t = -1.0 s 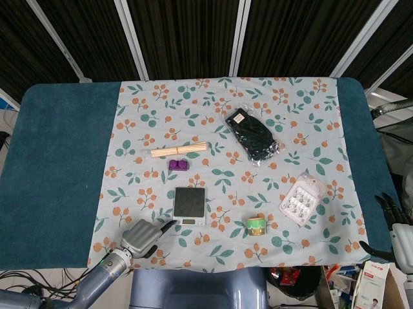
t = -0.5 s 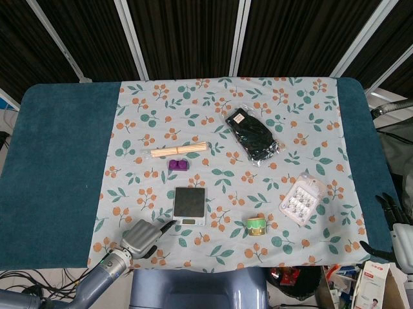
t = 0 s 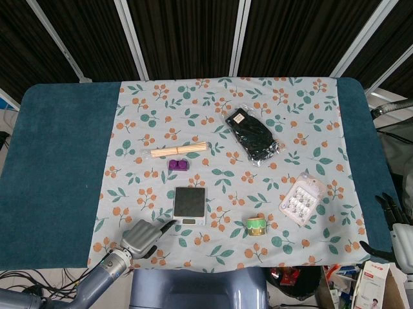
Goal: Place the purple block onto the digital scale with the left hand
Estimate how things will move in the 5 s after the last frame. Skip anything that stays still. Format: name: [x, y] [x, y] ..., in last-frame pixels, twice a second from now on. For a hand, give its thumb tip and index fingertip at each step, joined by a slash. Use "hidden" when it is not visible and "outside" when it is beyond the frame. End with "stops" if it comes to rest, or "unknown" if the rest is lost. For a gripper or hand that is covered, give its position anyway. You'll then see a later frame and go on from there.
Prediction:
left hand: [156, 246]/[176, 221] [156, 245]/[176, 220] [157, 245]/[177, 220] [158, 245]/[179, 220] [158, 247]/[178, 215] [161, 218]/[173, 179] [165, 188]/[174, 149] [171, 174]/[183, 141] [179, 173]/[192, 143] [181, 173]/[193, 147] [180, 171]/[192, 147]

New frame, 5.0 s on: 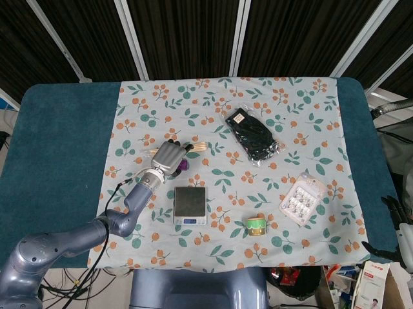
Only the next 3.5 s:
purple block: [179, 165] [182, 167] [186, 178] [189, 195] [190, 201] stops
left hand: [180, 171]/[192, 147] [184, 173]/[196, 150] [188, 185]/[202, 161] [189, 203]/[206, 179] [189, 209]/[209, 182] [187, 209]/[209, 175] [122, 209]/[132, 163] [66, 224]/[59, 177]

